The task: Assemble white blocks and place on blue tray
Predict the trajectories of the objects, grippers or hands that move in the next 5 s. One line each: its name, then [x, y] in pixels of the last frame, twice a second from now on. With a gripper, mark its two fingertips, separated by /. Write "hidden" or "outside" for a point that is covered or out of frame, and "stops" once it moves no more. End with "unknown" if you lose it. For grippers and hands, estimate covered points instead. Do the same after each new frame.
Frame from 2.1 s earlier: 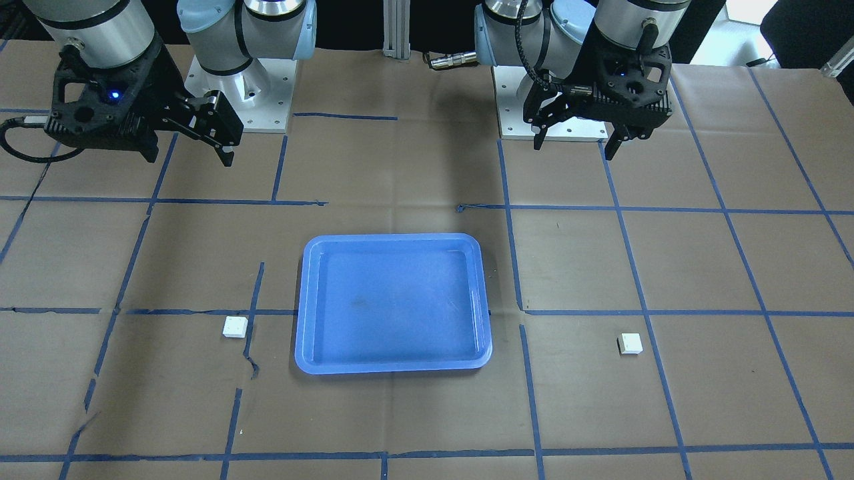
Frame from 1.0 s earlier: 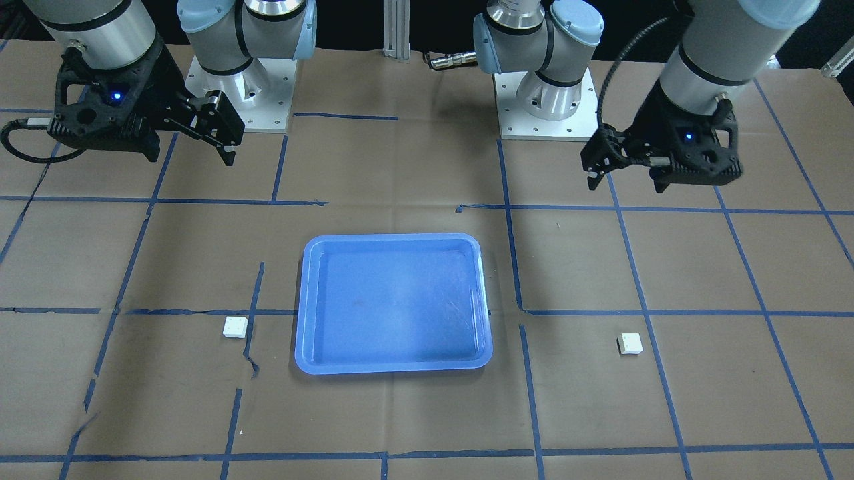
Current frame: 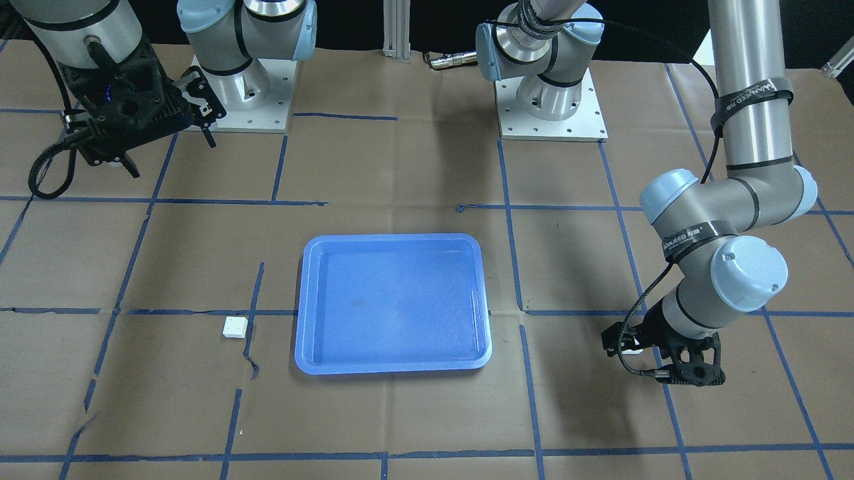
white block: [630, 343] [630, 343] [631, 343] [633, 344] [638, 345] [639, 343] [629, 339] [575, 325] [489, 297] [427, 285] [404, 297]
robot's left gripper: [658, 352]/[609, 350] [651, 359]/[604, 357] [653, 340]/[608, 340] [653, 336]/[615, 336] [646, 337]/[621, 337] [642, 337]/[625, 337] [641, 333]/[623, 333] [594, 319]/[575, 316] [491, 294]/[473, 284] [431, 282]/[421, 268] [411, 308]/[407, 292]
robot's right gripper: [211, 145]/[141, 172] [178, 157]/[127, 205] [159, 196]/[138, 255] [182, 258]/[168, 314] [214, 287]/[200, 337] [227, 294]/[215, 341] [231, 298]/[220, 345] [236, 300]/[227, 342] [238, 310]/[233, 335] [235, 316]/[232, 334] [225, 327]/[221, 346]

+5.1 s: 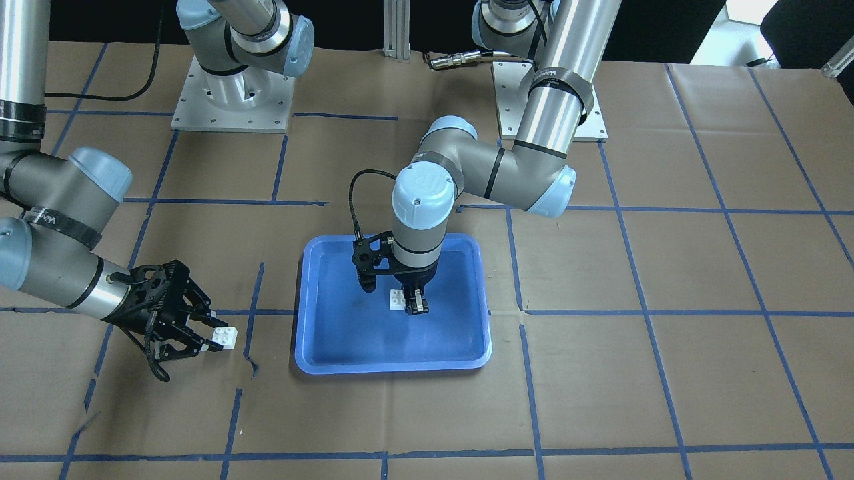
white block: [224, 337] [225, 350] [234, 355] [258, 349] [312, 323] [344, 308] [358, 303] [372, 297] [379, 295] stops
robot's left gripper: [409, 309]/[405, 293] [408, 308]/[403, 280] [434, 274]/[420, 230] [485, 207]/[452, 167] [539, 178]/[489, 146] [585, 157]/[521, 141] [590, 153]/[526, 141] stops
robot's right gripper: [226, 330]/[222, 348] [228, 343]/[223, 362] [228, 346]/[224, 365] [259, 344]/[256, 364] [315, 318]/[314, 338] [343, 290]/[343, 308] [363, 285]/[362, 302] [375, 288]/[374, 304] stops

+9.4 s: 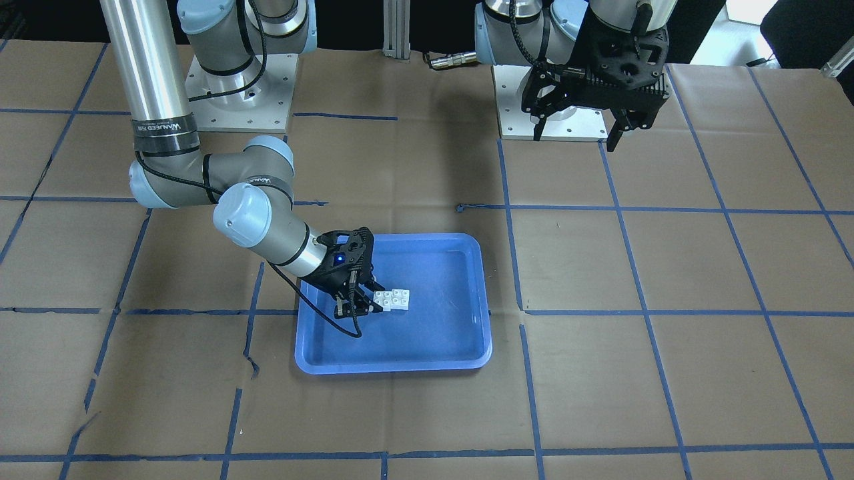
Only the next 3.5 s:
robot's right gripper: [382, 293]/[380, 309] [383, 291]/[381, 309] [382, 282]/[377, 318] [373, 271]/[361, 316] [336, 245]/[298, 286] [283, 206]/[222, 220] [255, 155]/[190, 153] [250, 146]/[183, 143]

